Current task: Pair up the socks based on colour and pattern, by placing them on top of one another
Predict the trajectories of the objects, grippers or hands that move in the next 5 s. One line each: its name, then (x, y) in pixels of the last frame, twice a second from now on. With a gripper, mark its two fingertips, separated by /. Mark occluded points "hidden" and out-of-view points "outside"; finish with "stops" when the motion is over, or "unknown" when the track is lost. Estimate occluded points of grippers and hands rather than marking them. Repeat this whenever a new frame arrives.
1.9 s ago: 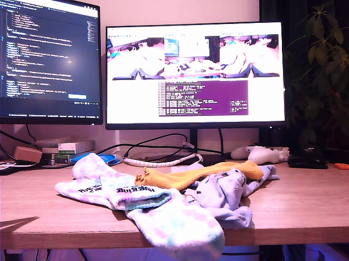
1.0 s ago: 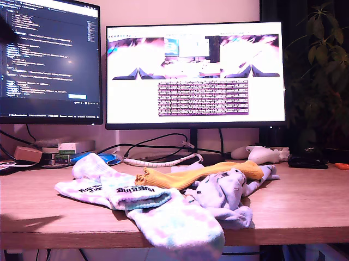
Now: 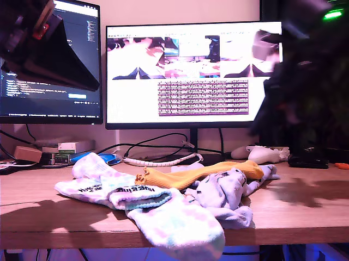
orange ribbed sock: (199, 173) (199, 173) (199, 173) (200, 170) (232, 142) (264, 125) (289, 142) (304, 163) (307, 172) (311, 181) (311, 182)
left gripper: (96, 90)/(99, 85) (96, 89)/(99, 84) (96, 89)/(99, 84) (96, 89)/(99, 84) (96, 90)/(99, 84) (96, 90)/(99, 85) (95, 91)/(99, 85) (95, 89)/(98, 84) (96, 86)/(99, 81) (96, 83)/(99, 79) (102, 135)/(105, 130)
right gripper: (250, 134)/(254, 136) (240, 170)/(249, 182) (242, 170)/(247, 174) (239, 159)/(243, 161) (265, 108)/(270, 110) (294, 85)/(298, 86) (321, 109)/(326, 110) (335, 124)/(342, 127) (330, 119)/(343, 127) (325, 114)/(343, 126) (268, 109)/(271, 111)

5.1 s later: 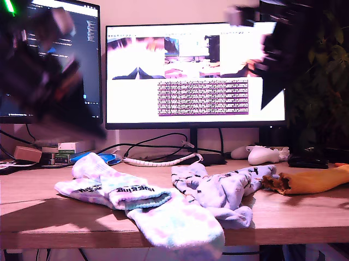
tie-dye sock with lettering: (119, 183) (119, 183) (104, 182) (89, 181) (53, 177) (62, 177) stops
tie-dye sock with lettering: (153, 214) (153, 214) (131, 209) (109, 204) (68, 195) (74, 196) stops
lavender bird-patterned sock: (232, 186) (232, 186) (231, 186) (230, 186) (230, 186) (230, 186) (230, 184) (228, 177) (226, 170) (220, 152) (198, 132)
left gripper: (103, 141)/(106, 135) (96, 177)/(100, 172) (95, 182)/(100, 178) (95, 187)/(100, 184) (69, 184)/(74, 182) (89, 176)/(94, 173) (107, 152)/(111, 148) (112, 154)/(116, 149) (117, 155)/(121, 151) (125, 152)/(129, 148) (148, 134)/(158, 124)
right gripper: (261, 108)/(263, 109) (237, 104)/(240, 106) (233, 104)/(237, 106) (229, 104)/(233, 106) (232, 114)/(236, 116) (236, 134)/(240, 136) (243, 139)/(248, 141) (230, 136)/(235, 138) (217, 134)/(222, 135) (199, 121)/(204, 122) (181, 96)/(185, 97)

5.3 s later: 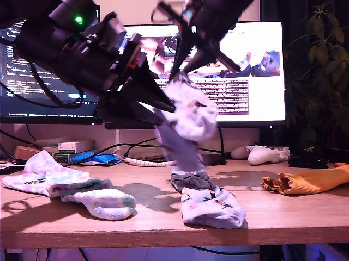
lavender bird-patterned sock: (185, 120) (186, 115) (186, 114) (189, 113) (189, 114) (194, 114) (193, 103) (191, 123) (196, 150) (202, 167) (207, 176)
left gripper: (162, 123)/(174, 110) (167, 121)/(180, 106) (177, 124)/(185, 113) (183, 130)/(189, 122) (186, 126)/(193, 114) (190, 103)/(193, 96) (188, 77)/(191, 74) (189, 98)/(193, 95) (187, 135)/(192, 131) (192, 154)/(197, 150) (183, 154)/(188, 149)
right gripper: (170, 81)/(174, 82) (166, 77)/(171, 77) (166, 74)/(170, 75) (167, 74)/(171, 74) (168, 75)/(173, 75) (182, 75)/(187, 75) (191, 67)/(196, 69) (197, 96)/(202, 98) (204, 132)/(210, 134) (210, 153)/(217, 154) (212, 149)/(222, 150)

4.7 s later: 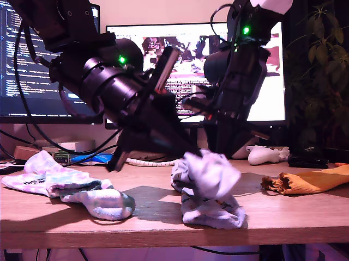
tie-dye sock with lettering: (62, 176) (62, 176) (62, 176) (62, 176) (62, 176) (62, 176) (61, 160) (60, 141) (58, 121) (56, 107) (71, 103)
lavender bird-patterned sock: (205, 174) (209, 177) (212, 180) stops
left gripper: (196, 159)/(201, 156) (174, 151)/(180, 145) (151, 143)/(159, 134) (129, 150)/(137, 142) (108, 167)/(115, 162) (87, 185)/(93, 182) (76, 158)/(81, 156) (68, 119)/(73, 117) (60, 81)/(64, 79) (55, 55)/(59, 53) (67, 42)/(71, 40)
right gripper: (213, 160)/(220, 161) (210, 141)/(223, 143) (208, 122)/(226, 126) (206, 113)/(223, 117) (205, 112)/(217, 115) (205, 111)/(210, 112) stops

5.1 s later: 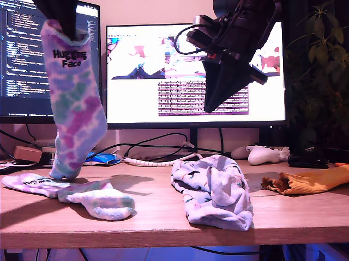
tie-dye sock with lettering: (75, 102) (81, 130) (84, 166) (92, 184) (94, 187) (94, 187) (94, 187) (94, 187) (93, 186) (92, 184) (89, 181)
left gripper: (70, 40)/(74, 38) (86, 79)/(90, 77) (102, 123)/(116, 115) (105, 130)/(121, 123) (86, 134)/(105, 130) (64, 140)/(86, 138) (53, 149)/(75, 148) (55, 151)/(73, 150) (48, 151)/(73, 149) (47, 145)/(61, 144) (42, 140)/(49, 139)
right gripper: (205, 111)/(209, 113) (205, 111)/(209, 113) (204, 110)/(208, 112) (206, 111)/(210, 113) (220, 104)/(224, 106) (237, 95)/(242, 97) (246, 90)/(250, 93) (245, 90)/(250, 93) (243, 89)/(248, 91) (241, 87)/(245, 90) (238, 85)/(243, 89)

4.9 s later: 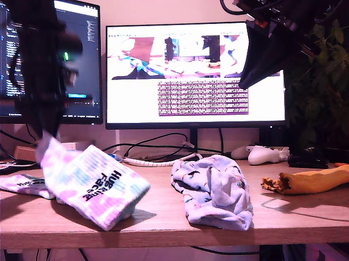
tie-dye sock with lettering: (91, 182) (85, 176) (80, 174) (74, 178) (71, 183) (71, 183) (74, 183) (89, 184) (104, 184) (119, 185) (133, 186)
tie-dye sock with lettering: (71, 197) (71, 197) (71, 197) (71, 197) (71, 197) (71, 197) (74, 197) (89, 198) (104, 199) (120, 200) (134, 200)
left gripper: (46, 141)/(52, 140) (29, 135)/(35, 135) (25, 136)/(32, 136) (17, 136)/(29, 139) (38, 135)/(50, 139) (96, 134)/(101, 133) (81, 148)/(86, 147) (92, 160)/(97, 159) (102, 172)/(107, 171) (116, 182)/(121, 181) (137, 181)/(142, 179)
right gripper: (239, 86)/(243, 89) (236, 84)/(240, 88) (236, 84)/(240, 88) (236, 84)/(240, 88) (243, 84)/(247, 88) (276, 81)/(280, 85) (307, 67)/(310, 71) (306, 66)/(309, 70) (305, 65)/(308, 69) (304, 64)/(307, 68) (302, 63)/(305, 67)

